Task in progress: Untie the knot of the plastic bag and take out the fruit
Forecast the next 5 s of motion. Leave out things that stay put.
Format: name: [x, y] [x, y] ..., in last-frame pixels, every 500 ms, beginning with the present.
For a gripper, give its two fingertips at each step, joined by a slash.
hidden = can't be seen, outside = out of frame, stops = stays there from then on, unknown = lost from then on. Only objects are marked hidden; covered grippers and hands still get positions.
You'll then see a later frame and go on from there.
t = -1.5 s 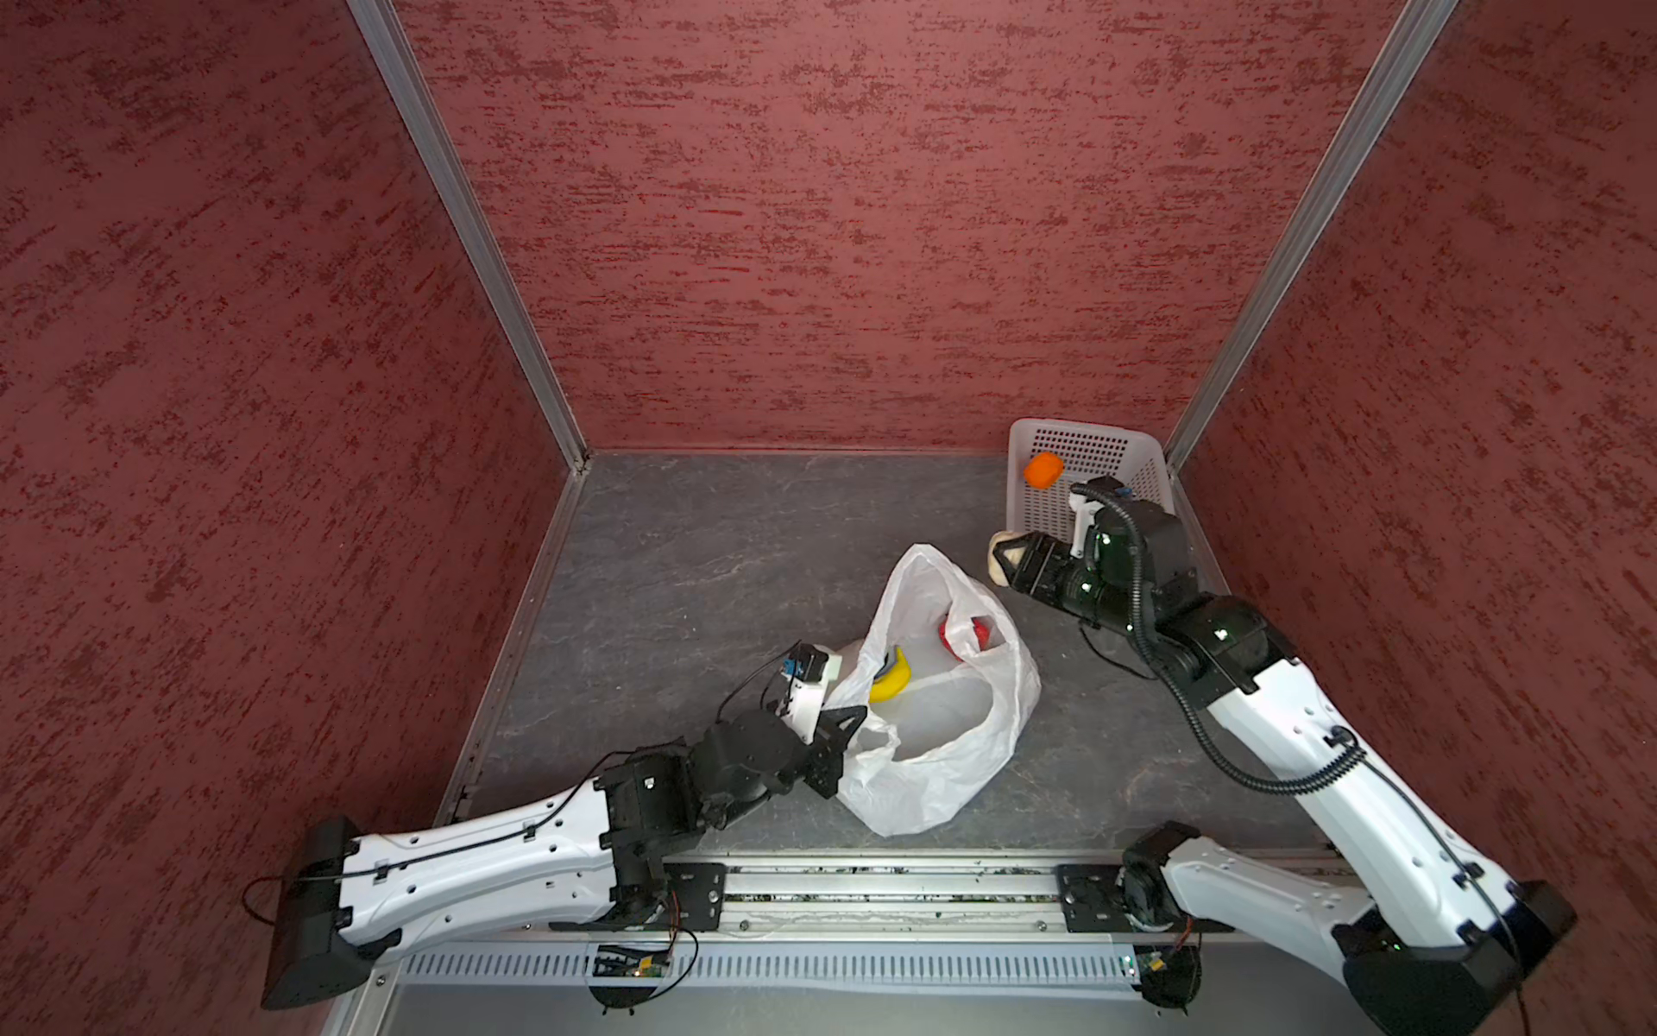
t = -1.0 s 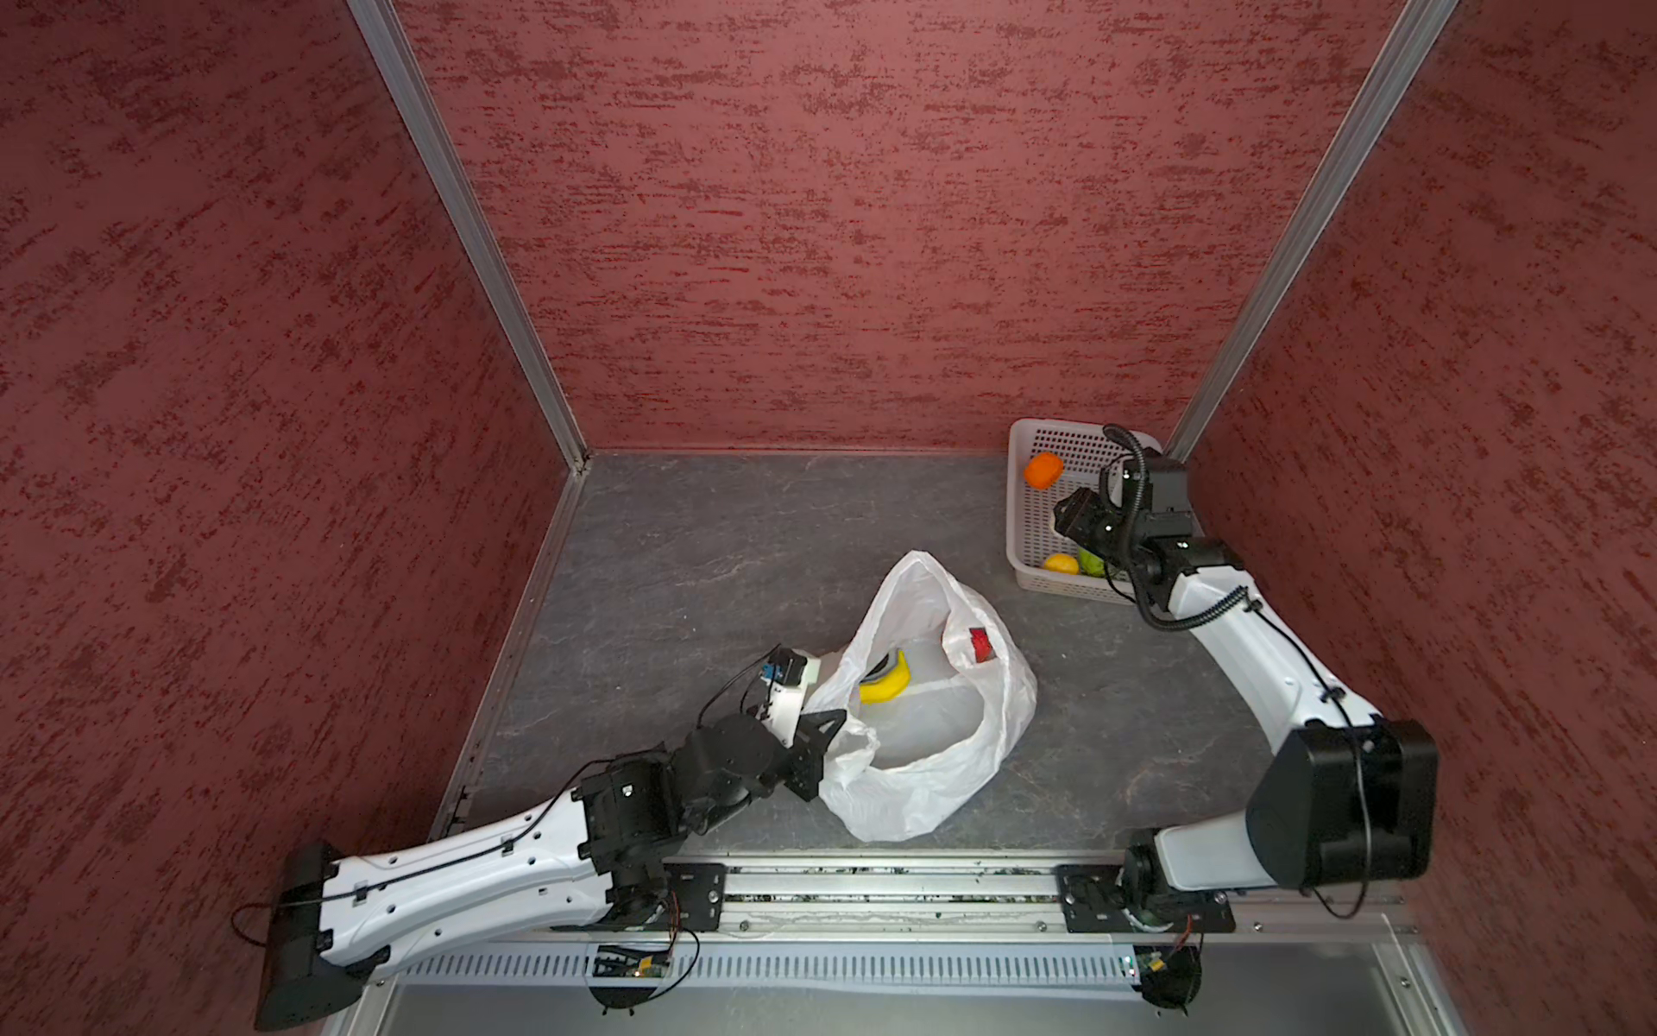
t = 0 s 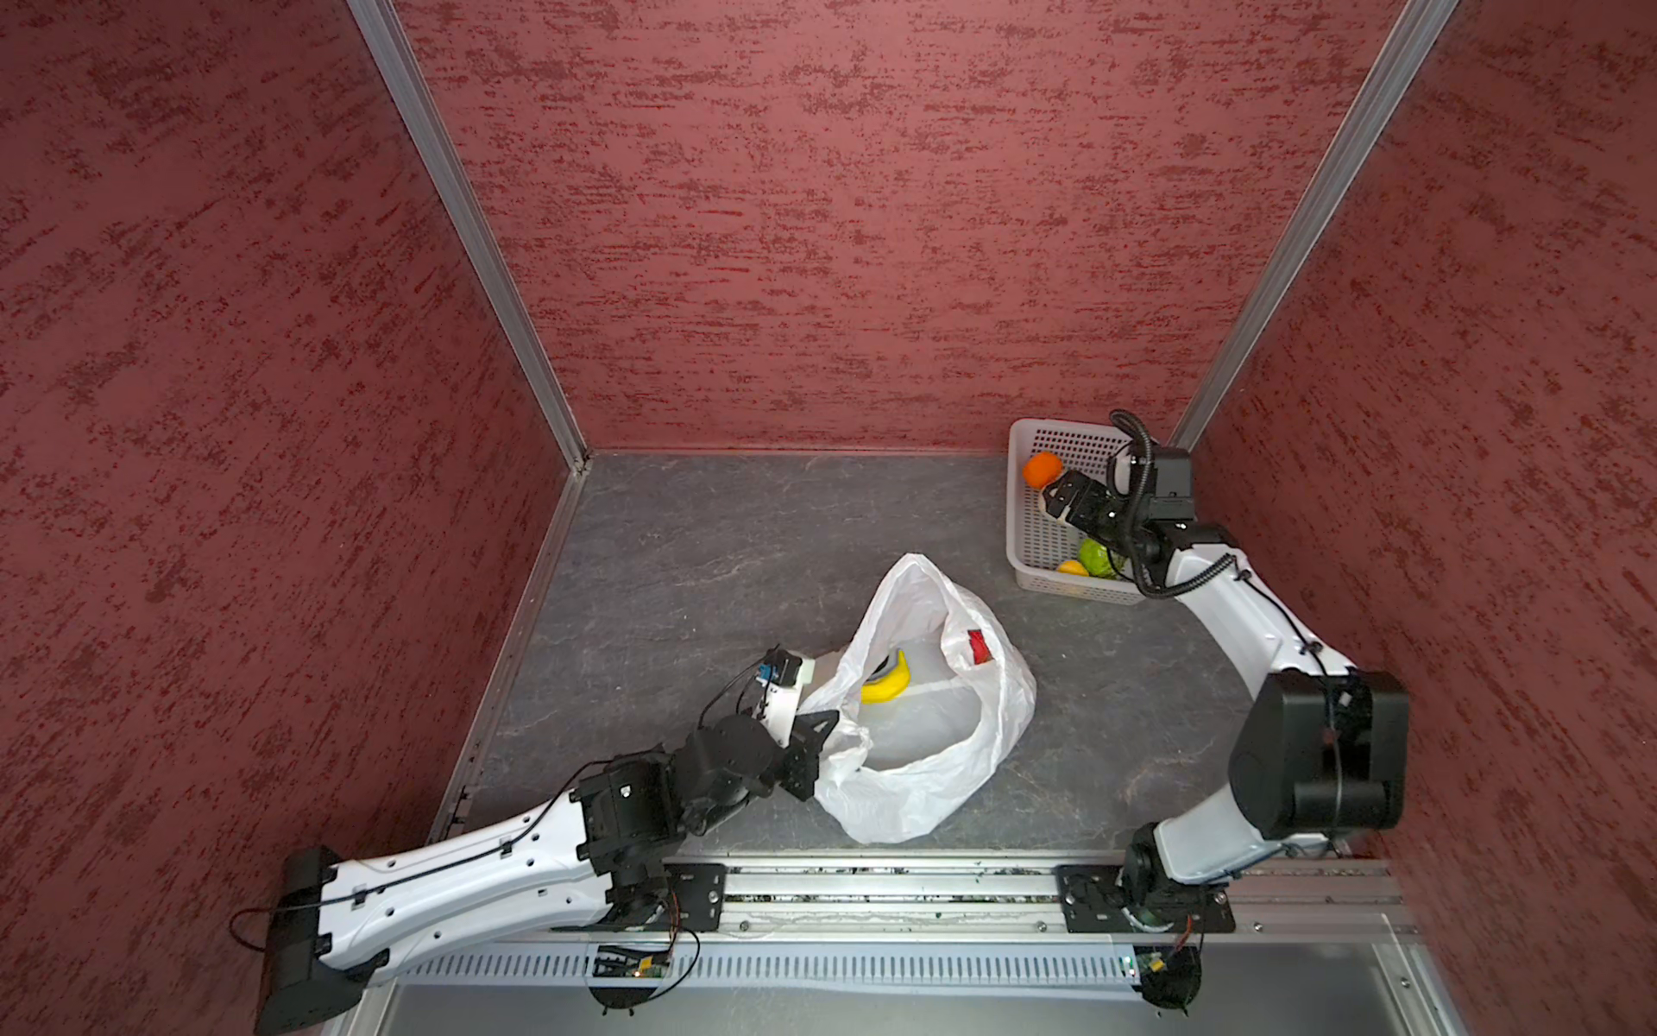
dark avocado: [880, 668] [877, 668] [873, 668] [870, 668] hidden hidden hidden [904, 673] [905, 683] [912, 677] [921, 657]
yellow banana: [886, 681] [883, 683] [880, 685] [878, 687] [879, 688] [880, 689] [883, 695] [896, 710] stops
robot's left gripper: [837, 716]/[837, 716] [840, 706]/[841, 707] [840, 701]/[840, 702] [840, 689]/[841, 690] [850, 700]/[851, 701] [854, 706]/[855, 707] [851, 708]/[851, 709] [850, 710]/[851, 710] [860, 716]/[861, 716] [863, 701]/[864, 701] [863, 694]/[863, 694]
robot's right gripper: [1046, 489]/[1095, 516] [952, 569]/[999, 577] [872, 677]/[922, 677] [861, 692]/[904, 694] [844, 665]/[884, 674] [836, 638]/[882, 659] [846, 641]/[874, 656] [885, 665]/[910, 679] [904, 658]/[929, 672] [911, 665]/[938, 676] [925, 636]/[955, 646]

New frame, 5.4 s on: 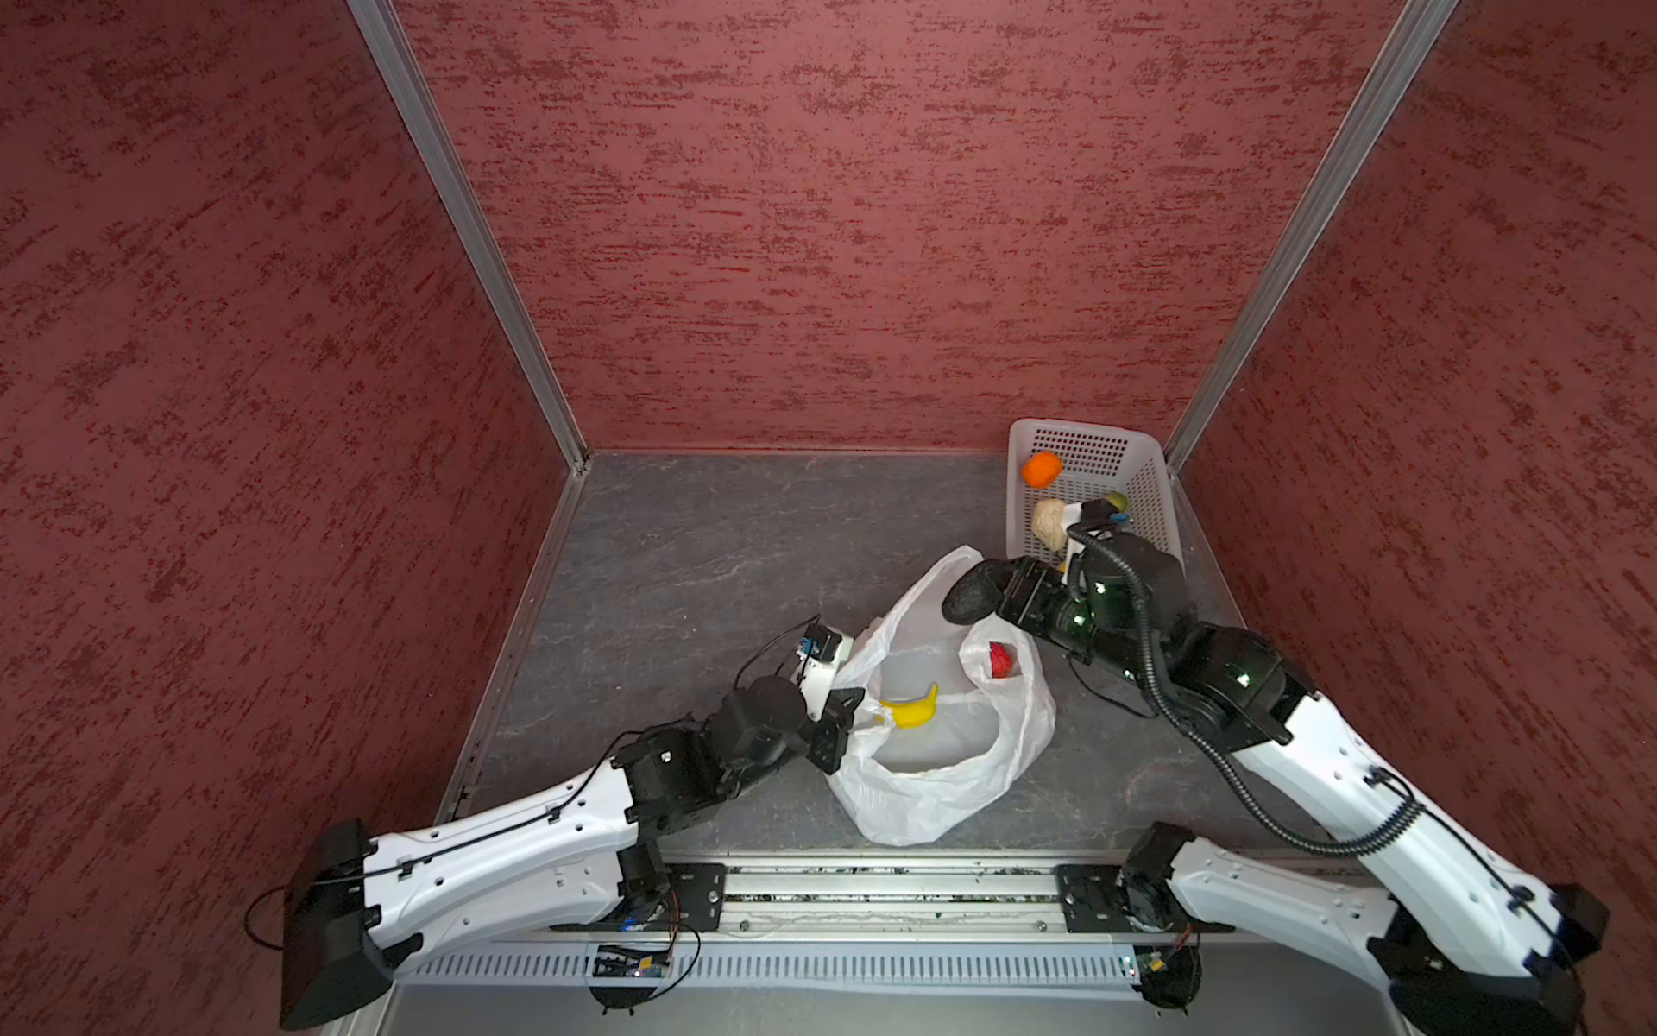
cream-colored fruit: [1051, 523] [1051, 523] [1059, 512] [1077, 484] [1054, 500] stops
dark avocado: [973, 593] [1044, 560] [1055, 537] [1059, 552] stops
robot's right gripper: [983, 569]/[1013, 584] [1088, 509]/[1117, 532] [1073, 505]/[1102, 526] [1068, 494]/[1105, 520] [1023, 549]/[1065, 565] [934, 652]/[977, 651] [896, 729]/[947, 722] [872, 761]/[932, 752] [868, 722]/[930, 724] [867, 708]/[929, 699] [857, 720]/[912, 694]

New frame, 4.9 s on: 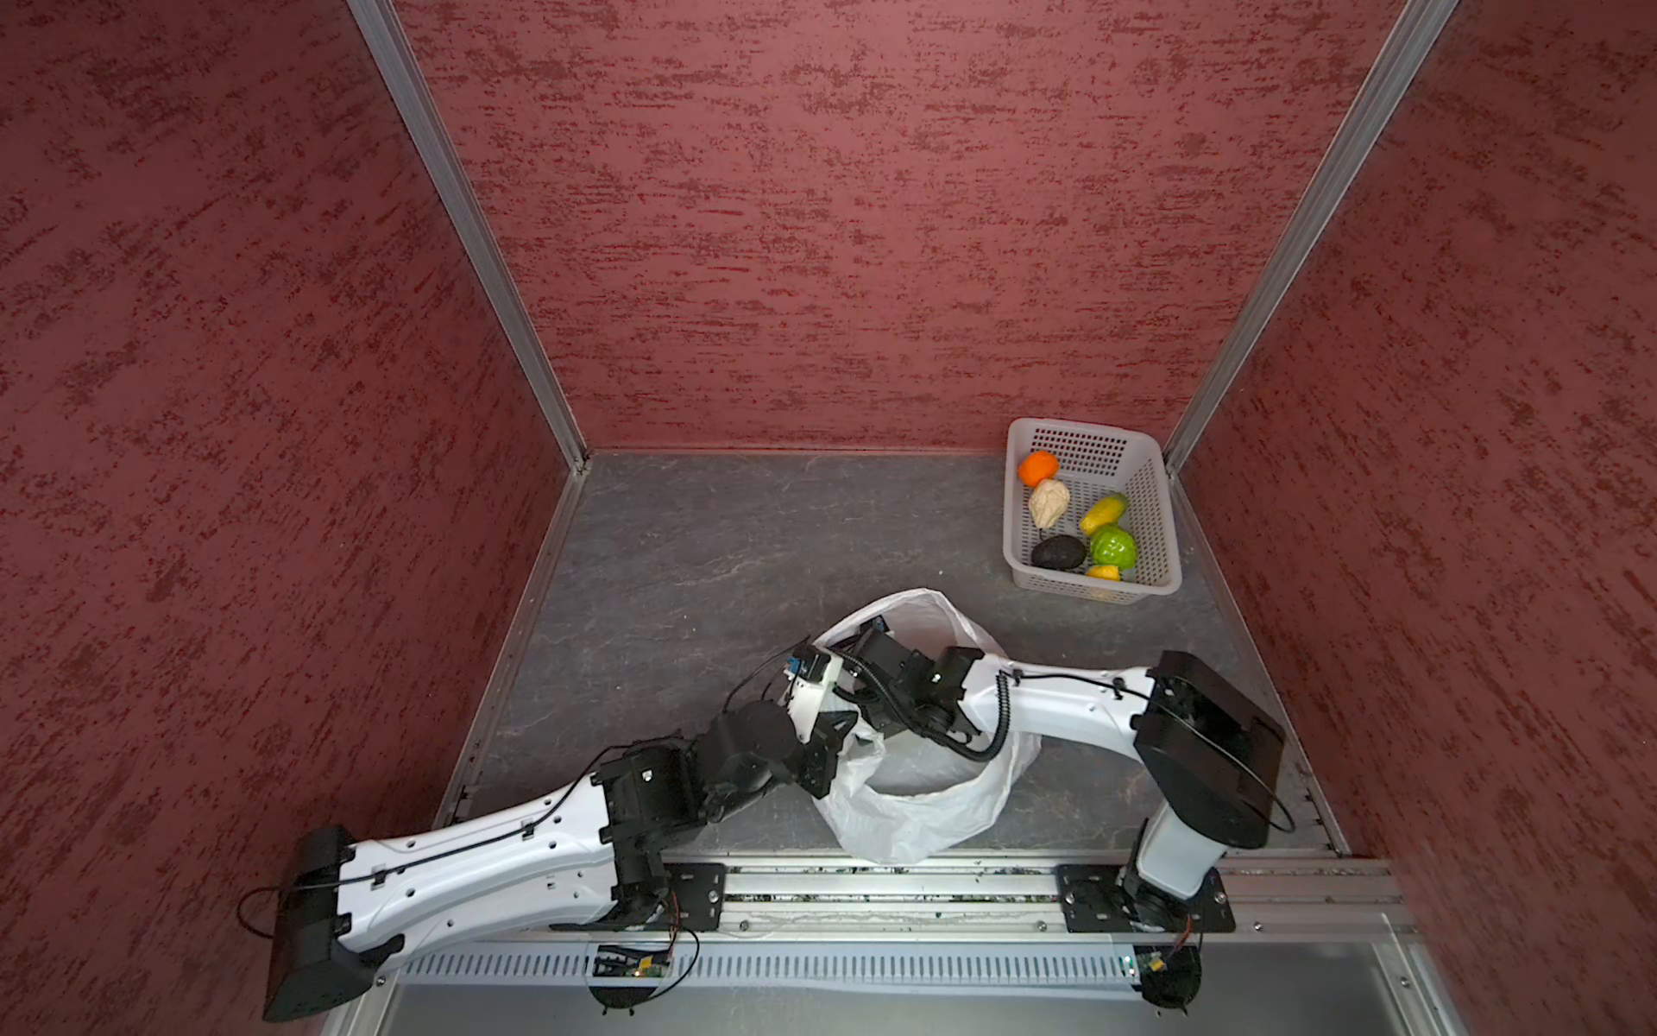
yellow banana: hidden hidden [911, 733] [907, 718] [904, 689] [919, 611] [1028, 622] [1026, 622] [1023, 622] [1022, 612] [1020, 601]
robot's left gripper: [855, 717]/[856, 718] [855, 718]/[856, 718] [856, 718]/[857, 718] [866, 703]/[867, 703] [866, 703]/[867, 703] [865, 702]/[866, 702] [866, 701]/[866, 701] [842, 700]/[843, 700] [820, 696]/[820, 696] stops
robot's right gripper: [856, 715]/[913, 690] [878, 717]/[909, 701] [895, 716]/[910, 709] [885, 716]/[900, 709] [890, 696]/[905, 689] [912, 622]/[931, 615] [1049, 503]/[1075, 506] [1022, 577]/[1062, 580] [1003, 627]/[1057, 627] [995, 615]/[1051, 612] [1001, 611]/[1058, 605]

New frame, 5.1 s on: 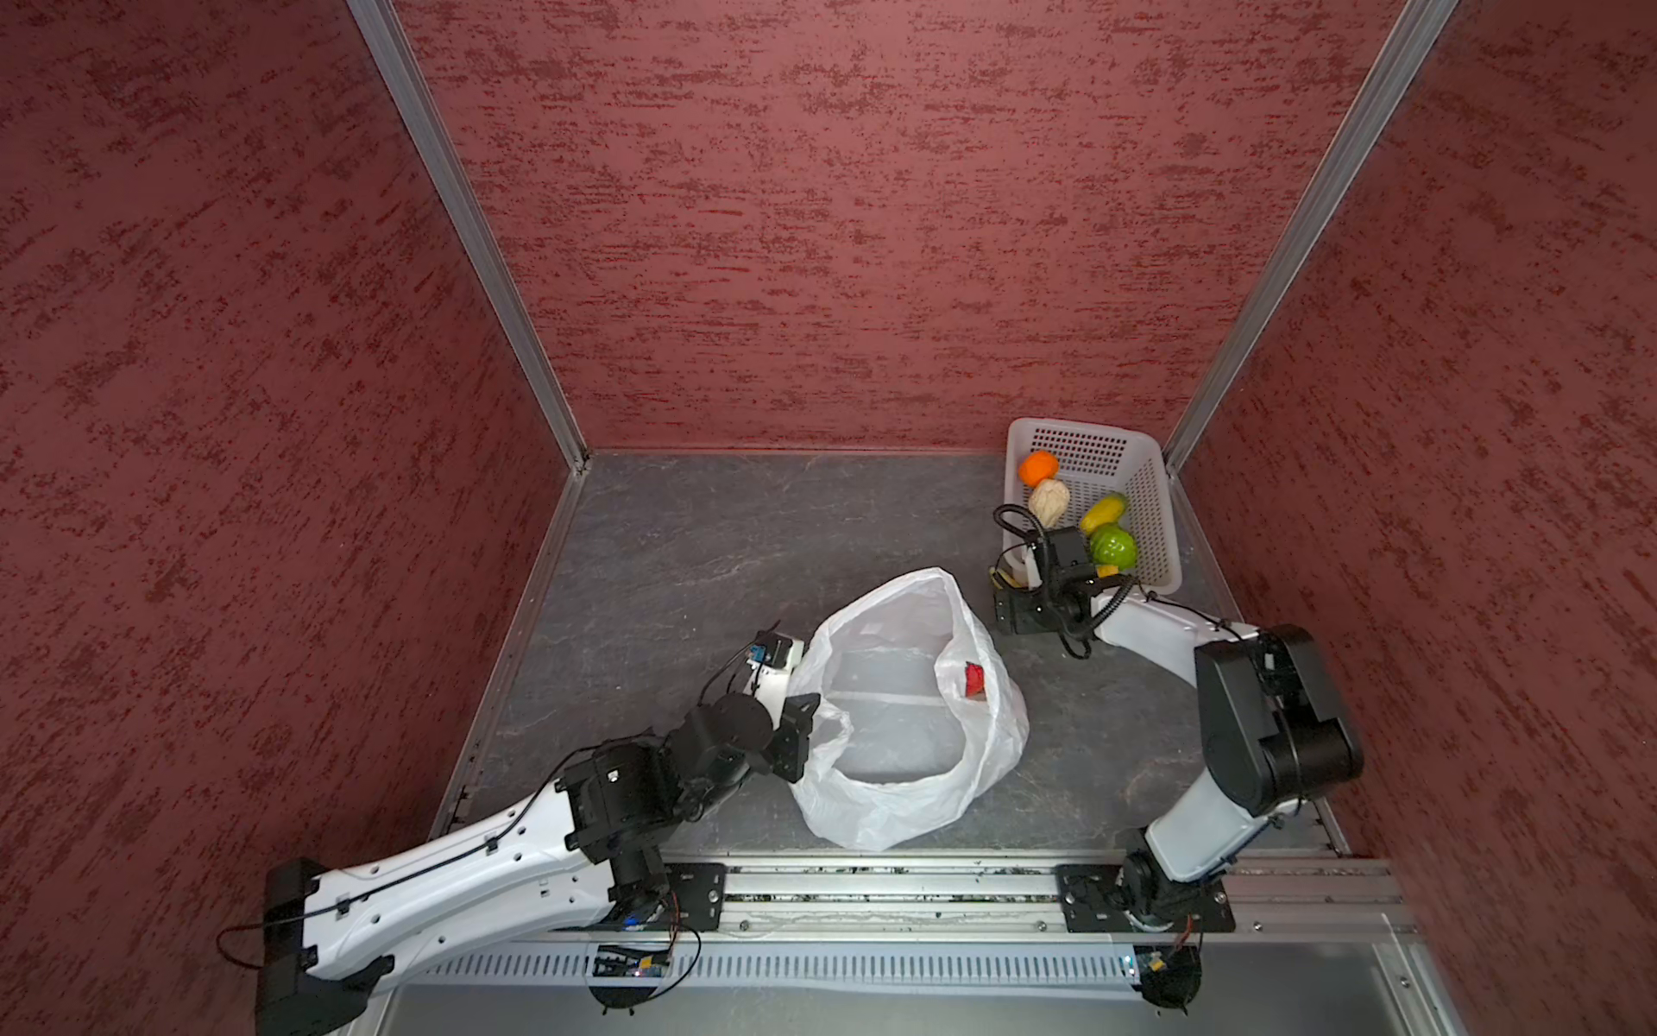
yellow banana: [1020, 598] [1010, 590] [1007, 588] [1010, 602] [1013, 578] [1038, 484] [1057, 508] [1049, 531] stops
robot's left gripper: [818, 699]/[818, 700] [816, 699]/[817, 700] [815, 700]/[816, 701] [813, 701]/[814, 702] [813, 702]/[814, 702] [816, 701]/[816, 701] [823, 699]/[824, 699] [830, 701]/[831, 701] [818, 698]/[849, 715] [808, 602]/[871, 627] [879, 608]/[893, 615]
robot's right gripper: [1002, 613]/[1059, 606] [983, 610]/[1034, 601] [987, 600]/[1040, 589] [997, 605]/[1016, 602] [988, 601]/[1002, 597] [1034, 502]/[1051, 500] [1062, 489]/[1077, 489] [1048, 490]/[1088, 491] [1026, 516]/[1075, 518] [969, 589]/[1016, 582] [909, 695]/[952, 684]

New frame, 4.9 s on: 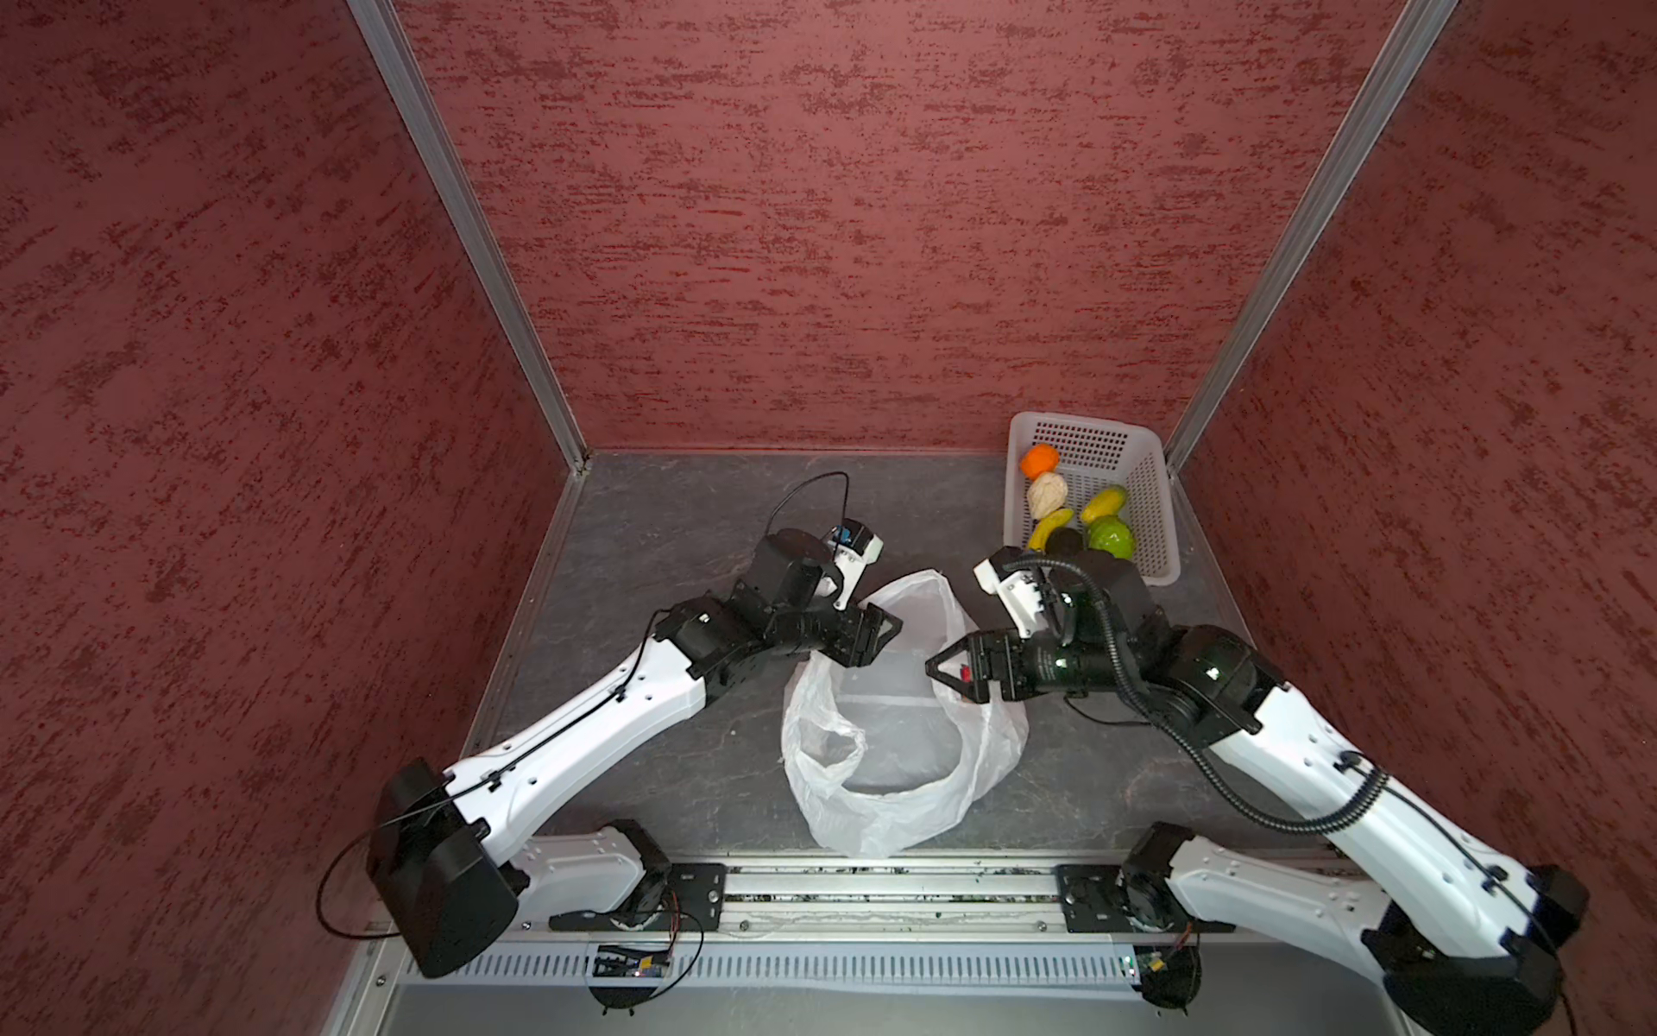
white plastic bag: [901, 717] [896, 725] [914, 756] [961, 749] [949, 747] [961, 738] [964, 716] [954, 704] [952, 718] [965, 744] [976, 753]
red fruit: [968, 681] hidden hidden hidden [945, 653] hidden hidden hidden [937, 668] hidden hidden
robot's left gripper: [865, 608]/[899, 626] [891, 611]/[892, 611] [894, 667]/[895, 668] [905, 687]/[905, 687] [913, 678]/[913, 678] [922, 696]/[923, 696] [925, 701]/[925, 702] [911, 697]/[912, 697] [894, 673]/[895, 673] [882, 671]/[882, 671] [900, 694]/[901, 695]
robot's right gripper: [927, 669]/[970, 661] [880, 733]/[926, 721] [919, 684]/[975, 681] [933, 684]/[990, 684] [918, 715]/[971, 720] [939, 642]/[990, 666] [920, 620]/[964, 642] [919, 618]/[948, 631] [917, 646]/[945, 657] [951, 704]/[983, 717] [950, 695]/[1000, 723]

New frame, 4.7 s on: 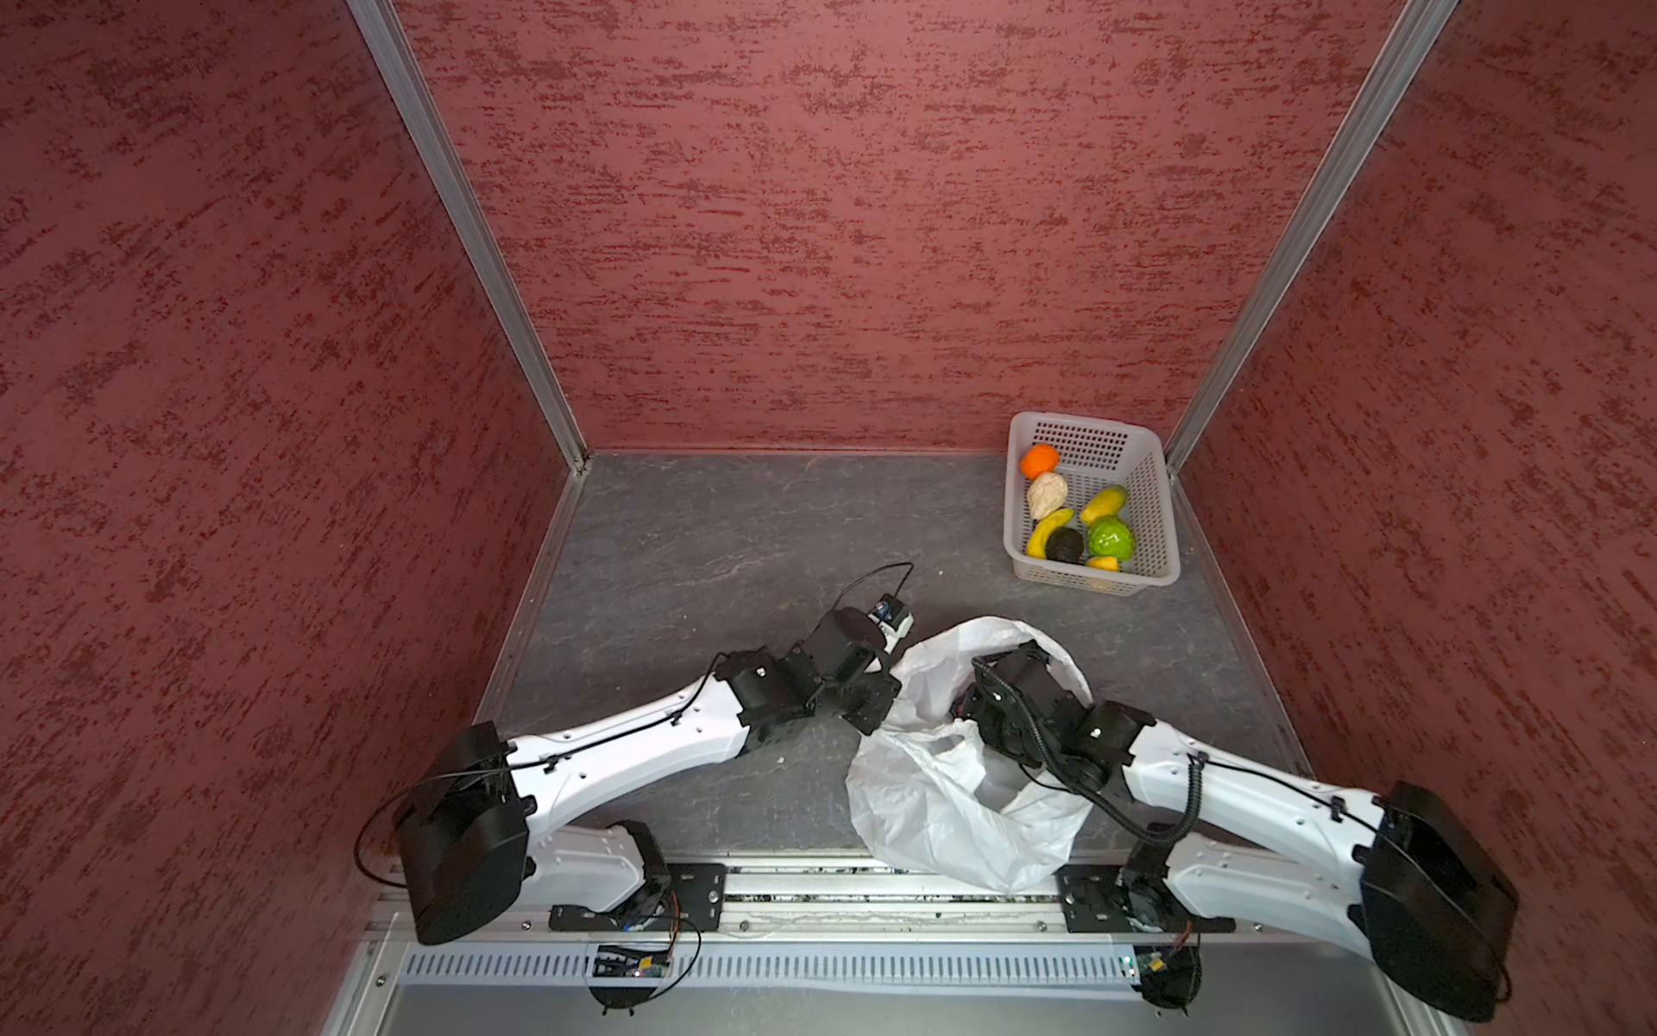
white plastic bag: [971, 756] [981, 750] [990, 743] [992, 738] [989, 734] [986, 730] [997, 738] [1002, 738] stops
red fruit: hidden hidden [973, 692] [975, 701] [977, 715] [979, 730] [984, 738] [986, 736] [992, 721] [998, 707] [1001, 698]
robot's left gripper: [889, 680]/[890, 681] [906, 700]/[906, 701] [915, 704]/[916, 705] [915, 686]/[915, 687] [889, 622]/[889, 623] [890, 633]/[890, 634] [897, 657]/[898, 658] [891, 649]/[892, 650] [913, 658]/[914, 659] [911, 653]/[911, 653] [901, 629]/[901, 630]
robot's right gripper: [952, 708]/[995, 728] [949, 678]/[997, 710] [966, 657]/[1011, 690] [957, 635]/[983, 652] [955, 659]/[981, 671] [957, 699]/[997, 717] [967, 704]/[1008, 729] [980, 716]/[1018, 740] [985, 702]/[1028, 731] [986, 689]/[1019, 712] [994, 690]/[1025, 707]

